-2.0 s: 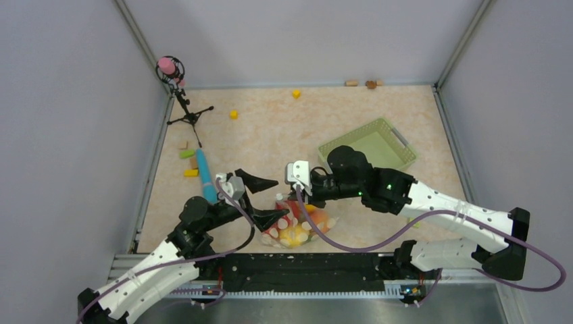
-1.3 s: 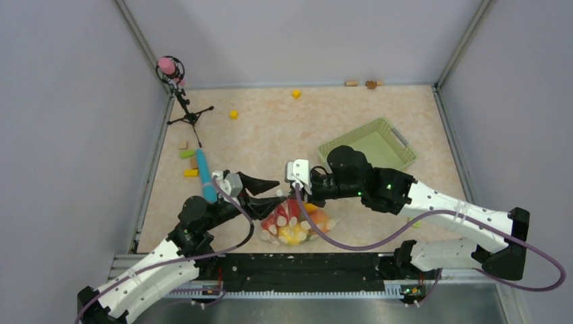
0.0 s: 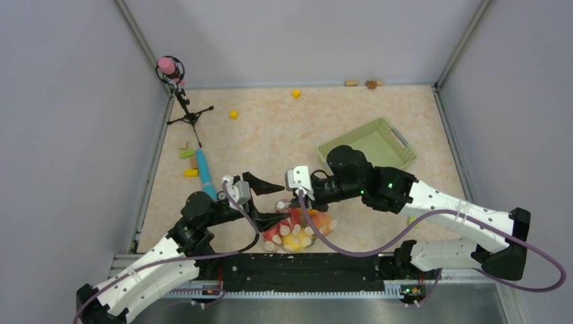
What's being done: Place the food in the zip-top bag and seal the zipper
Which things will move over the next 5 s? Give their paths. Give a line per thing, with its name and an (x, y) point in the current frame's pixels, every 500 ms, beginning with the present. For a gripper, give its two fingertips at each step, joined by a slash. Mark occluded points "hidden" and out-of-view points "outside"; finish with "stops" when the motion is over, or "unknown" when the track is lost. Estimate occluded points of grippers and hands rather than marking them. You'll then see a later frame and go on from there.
clear zip-top bag with toy food: (297, 227) (297, 228) (296, 227) (295, 227) (295, 227) (295, 227) (292, 226) (289, 221) (287, 215) (285, 209) (283, 205)
robot's left gripper: (285, 189)/(291, 213) (287, 202)/(288, 205) (288, 204)/(288, 204) (287, 203)/(287, 203) (285, 204)/(285, 204) (285, 204)/(285, 204) (279, 202)/(279, 202) (277, 200)/(277, 200) (272, 189)/(272, 189) (265, 180)/(265, 180) (258, 174)/(258, 174)
robot's right gripper: (289, 205)/(289, 205) (290, 206)/(289, 205) (289, 210)/(287, 195) (280, 210)/(279, 193) (275, 209)/(275, 198) (276, 206)/(275, 203) (278, 203)/(278, 200) (286, 203)/(286, 201) (289, 195)/(290, 194) (293, 197)/(294, 195) (301, 199)/(302, 198)

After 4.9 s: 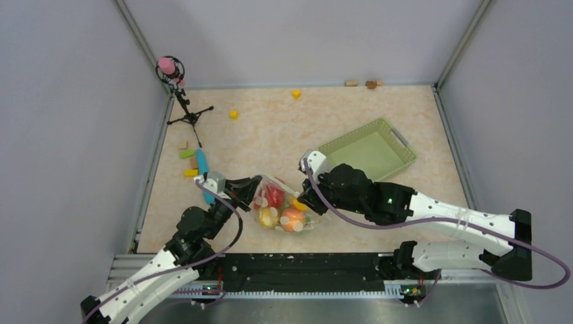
clear zip-top bag with toy food: (284, 206) (282, 204) (275, 198) (273, 195) (275, 197) (277, 199) (277, 199) (277, 199) (276, 199) (275, 199) (270, 195)
robot's left gripper: (259, 175)/(259, 175) (255, 172)/(255, 172) (242, 167)/(242, 167) (247, 167)/(247, 167) (253, 171)/(253, 171) (258, 176)/(258, 176) (255, 174)/(255, 174) (255, 174)/(255, 174) (254, 174)/(254, 174) (255, 173)/(255, 173) (242, 166)/(242, 166)
robot's right gripper: (299, 198)/(300, 197) (309, 201)/(310, 200) (323, 205)/(323, 204) (315, 205)/(324, 197) (295, 198)/(307, 180) (296, 197)/(302, 186) (299, 205)/(303, 197) (301, 203)/(305, 195) (300, 203)/(304, 197) (301, 200)/(302, 199) (299, 198)/(300, 197)

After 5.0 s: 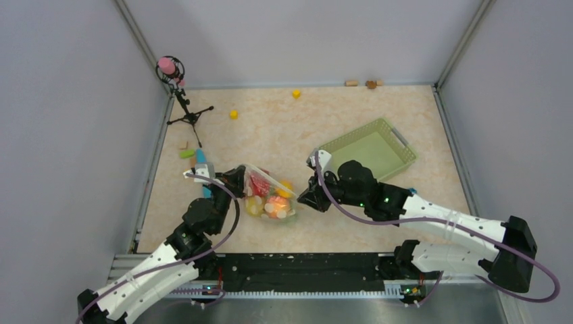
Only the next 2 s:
robot's left gripper: (242, 165)/(242, 165) (240, 163)/(240, 163) (229, 159)/(254, 152) (214, 166)/(238, 157) (183, 186)/(202, 167)
robot's right gripper: (299, 198)/(300, 197) (308, 201)/(309, 200) (314, 199)/(327, 192) (338, 186)/(361, 186) (364, 187)/(390, 191)

